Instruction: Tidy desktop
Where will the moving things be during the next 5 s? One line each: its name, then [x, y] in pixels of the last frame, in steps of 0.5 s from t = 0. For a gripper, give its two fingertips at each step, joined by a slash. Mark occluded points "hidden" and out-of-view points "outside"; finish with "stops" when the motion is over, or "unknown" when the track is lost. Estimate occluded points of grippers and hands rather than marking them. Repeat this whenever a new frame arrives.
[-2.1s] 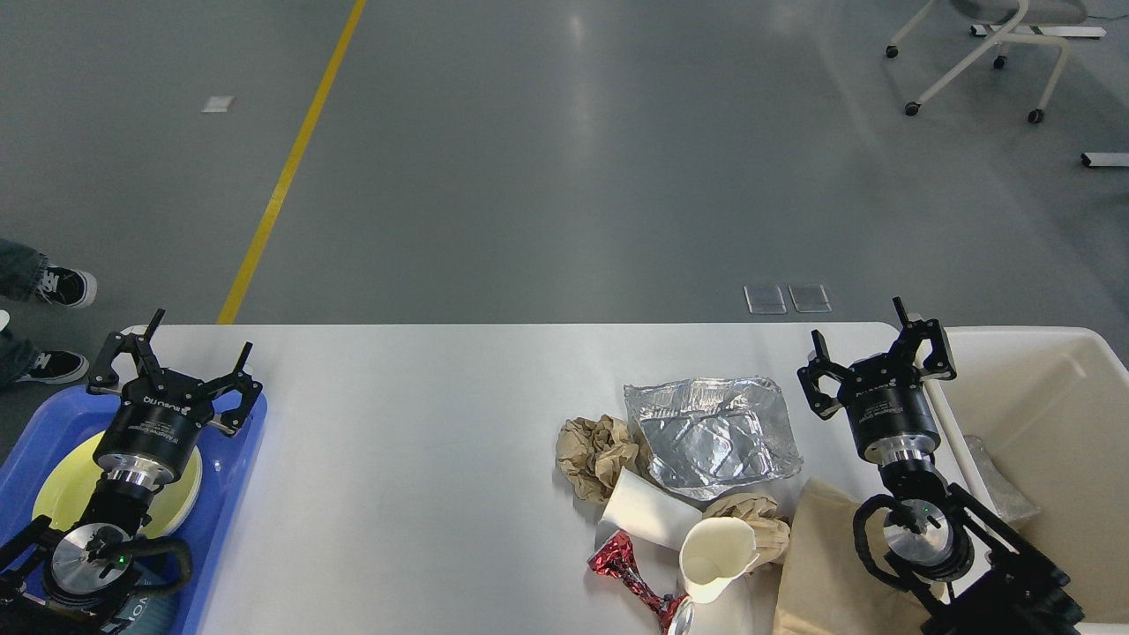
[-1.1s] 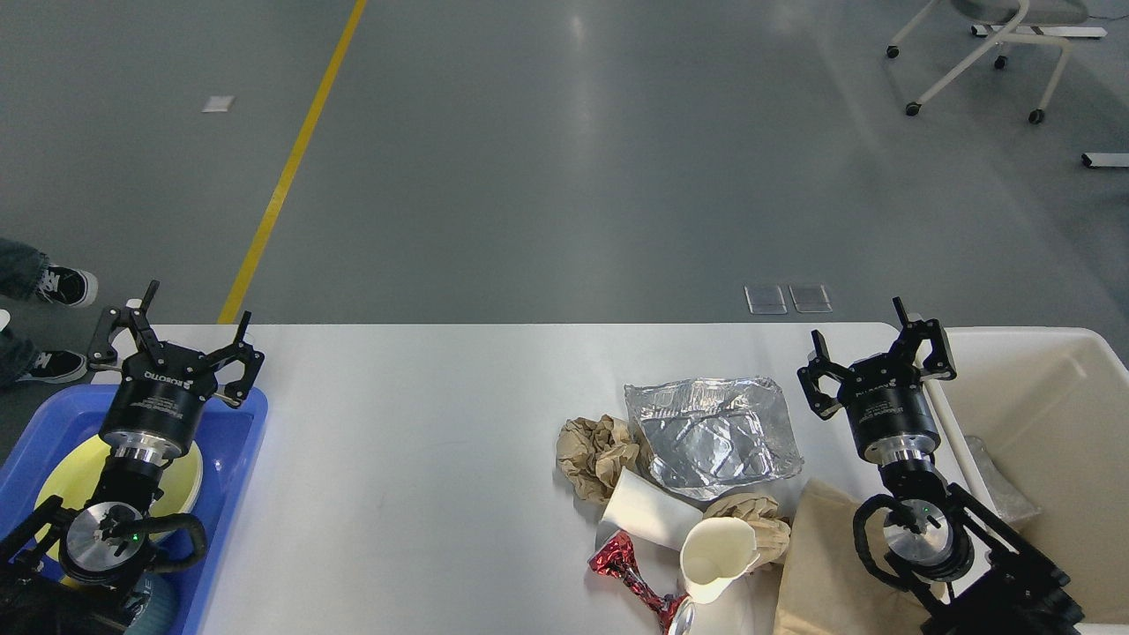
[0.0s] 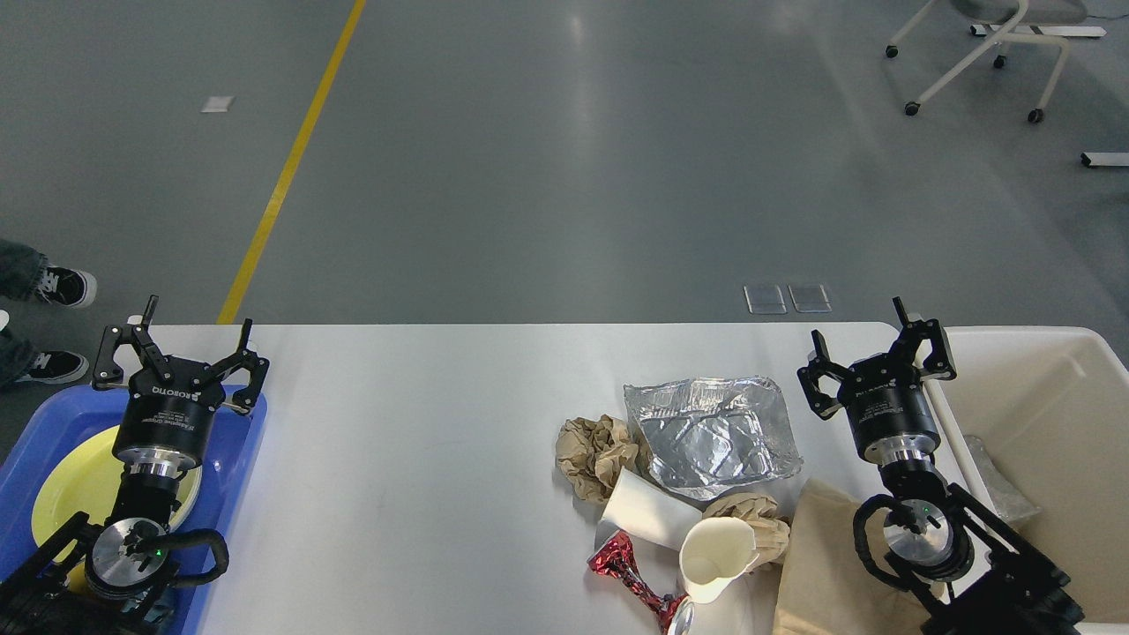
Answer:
robot's right gripper: [897, 297]/[824, 327] [897, 297]/[823, 327] [913, 293]/[837, 321] [994, 277]/[912, 307] [977, 284]/[898, 314] [927, 297]/[857, 333] [923, 277]/[852, 314] [934, 246]/[876, 299] [846, 259]/[869, 314] [761, 324]/[831, 351] [868, 392]/[974, 398]

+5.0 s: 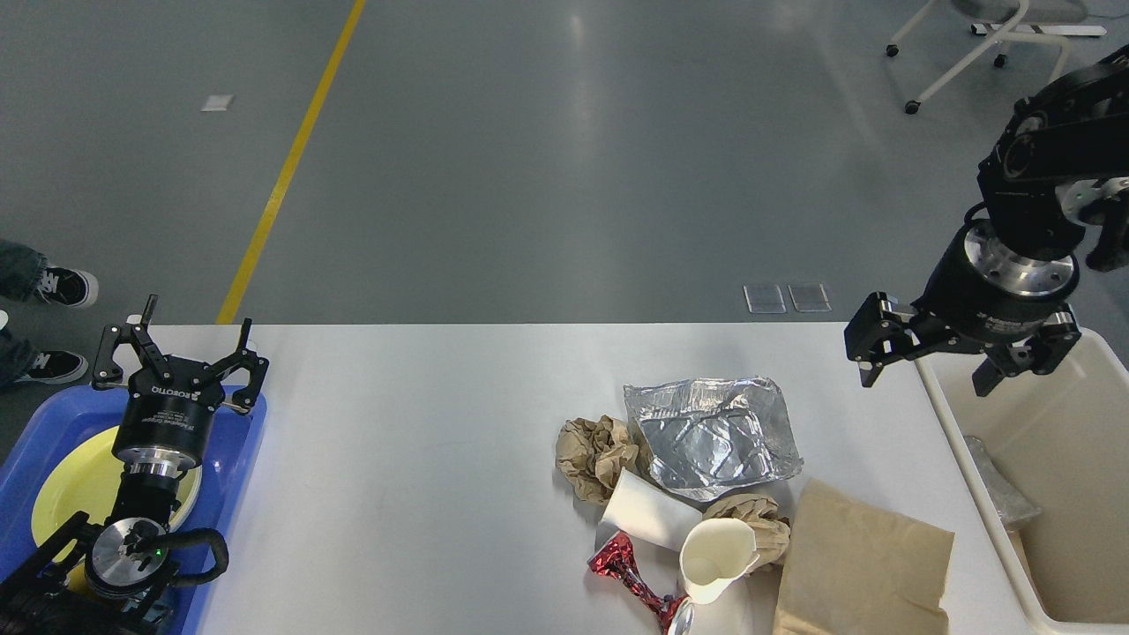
brown paper bag: [863, 575] [863, 575] [863, 575] [863, 575] [863, 575] [867, 575] [872, 578] [889, 566] [921, 464] [942, 417] [1060, 390]
robot's right gripper: [868, 396]/[976, 402] [867, 403]/[978, 414] [907, 506]/[1006, 535] [897, 592]/[985, 620] [877, 603]/[960, 633] [899, 614]/[899, 614] [903, 615]/[903, 615] [922, 594]/[922, 594] [960, 449]/[960, 449] [974, 401]/[974, 401] [1092, 389]/[1092, 389]

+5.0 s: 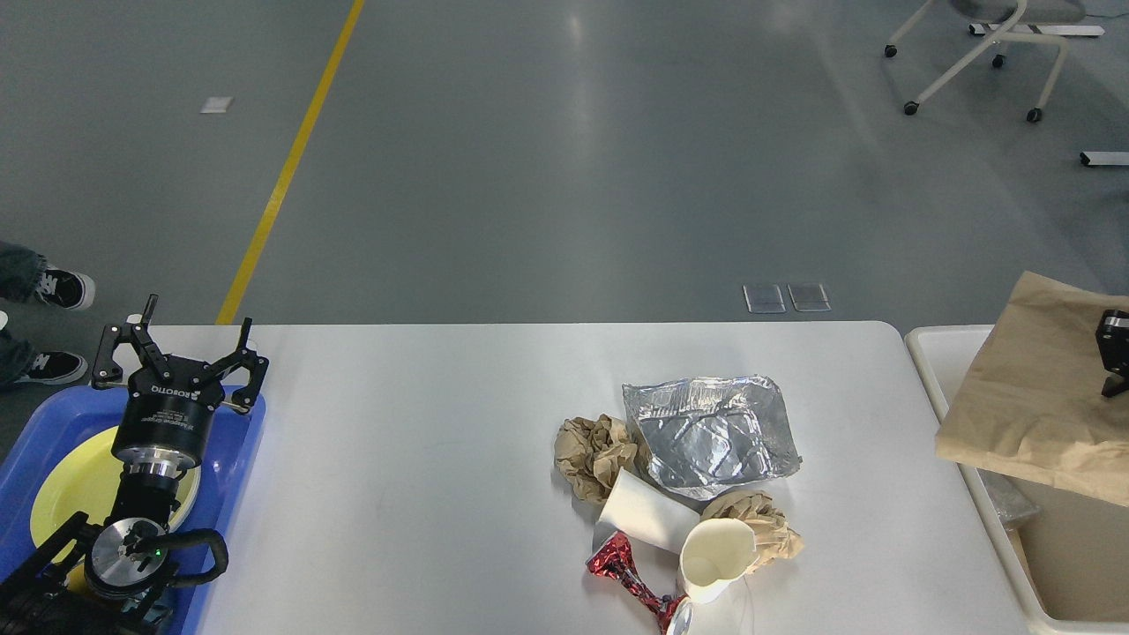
brown paper bag: [1062, 390] [1072, 440] [1076, 488] [1076, 501] [1057, 557] stops
robot's right gripper: [1094, 389]/[1094, 389] outside [1111, 494]/[1111, 494] [1083, 478]/outside [1074, 475]/outside [1020, 395]/[1096, 431] [949, 337]/[1044, 347] [838, 355]/[949, 357] [816, 363]/[929, 363] [815, 349]/[911, 357] [788, 387]/[861, 393]

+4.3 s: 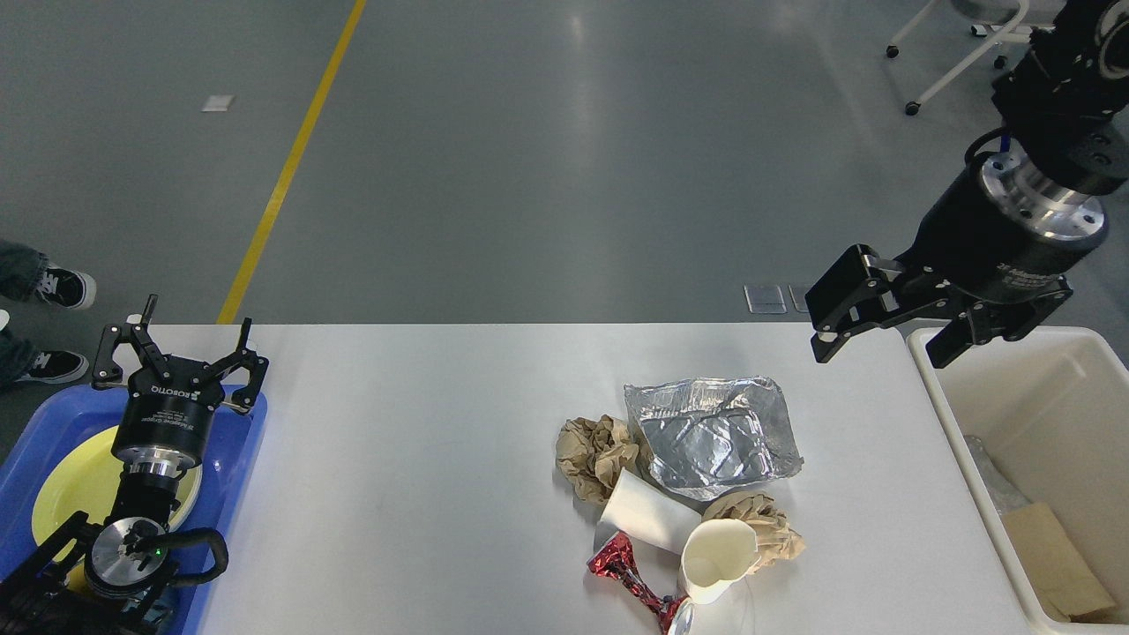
aluminium foil tray: [713, 434] [713, 434] [713, 434] [713, 434] [713, 434] [713, 434] [714, 433] [718, 425] [733, 398] [748, 361] [776, 338]
robot's right gripper: [813, 357]/[918, 360] [807, 358]/[890, 369] [765, 415]/[834, 419] [758, 417]/[827, 424] [768, 433]/[833, 434] [759, 439]/[822, 435] [767, 437]/[787, 436] [780, 445]/[780, 445] [791, 425]/[791, 425] [820, 373]/[820, 373] [857, 363]/[857, 363]

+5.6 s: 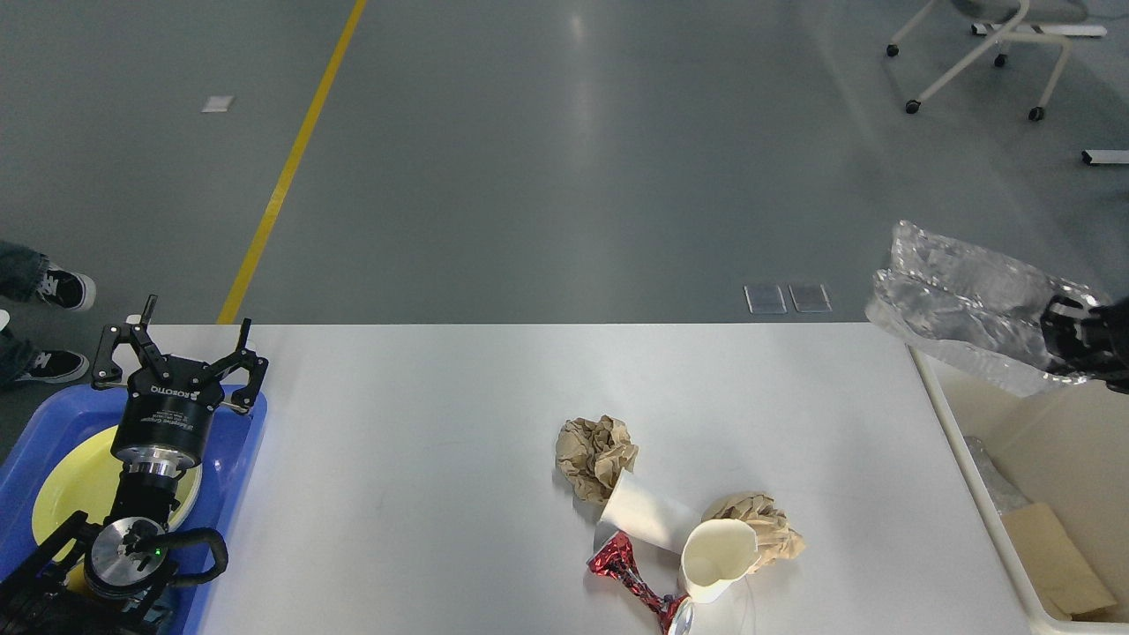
aluminium foil tray: [981, 309] [1075, 398] [1059, 456] [1024, 497] [1010, 507] stops
robot's right gripper: [1053, 363]/[1053, 363] outside [1116, 536]/[1116, 536] [1101, 501]/outside [1089, 466]/outside [947, 338]/[1025, 361] [819, 340]/[913, 338] [796, 350]/[899, 356] [787, 368]/[888, 377] [754, 414]/[841, 424] [720, 481]/[795, 496]

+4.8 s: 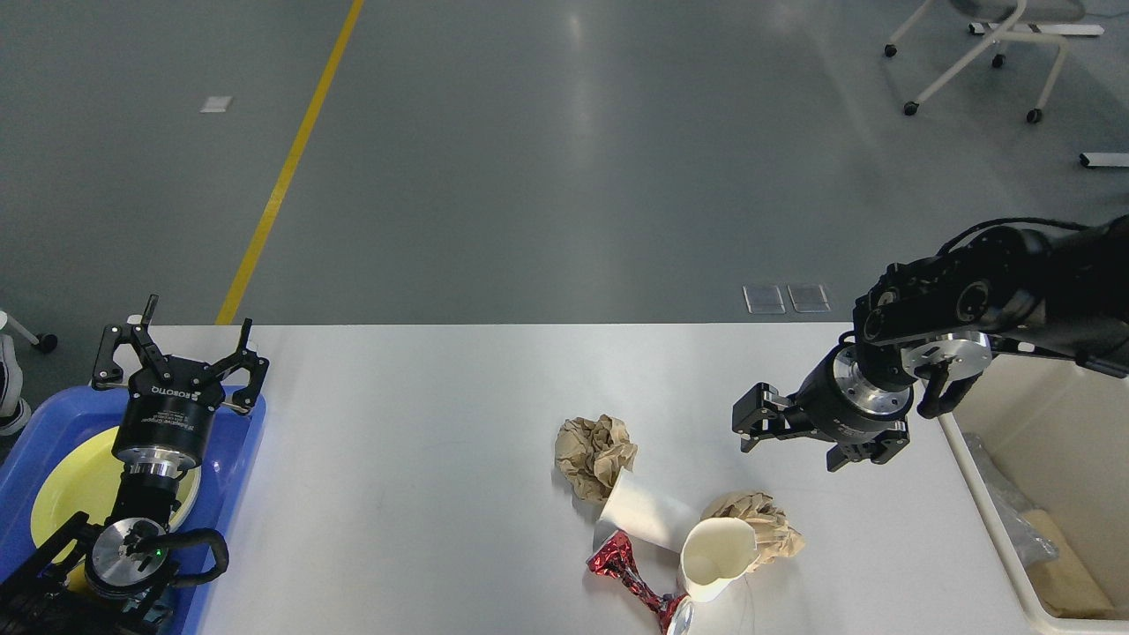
crumpled brown paper ball: [753, 531] [754, 531] [754, 534] [742, 544] [768, 510] [798, 472] [825, 436] [840, 419] [988, 406] [1098, 435] [1083, 493]
robot's right gripper: [742, 444]/[821, 461] [709, 497]/[781, 512] [712, 507]/[784, 518] [718, 530]/[751, 535] [739, 512]/[739, 512] [761, 492]/[761, 492] [811, 415]/[811, 415] [820, 402]/[820, 402] [1024, 348]/[1024, 348] outside [1076, 490]/[1076, 490]

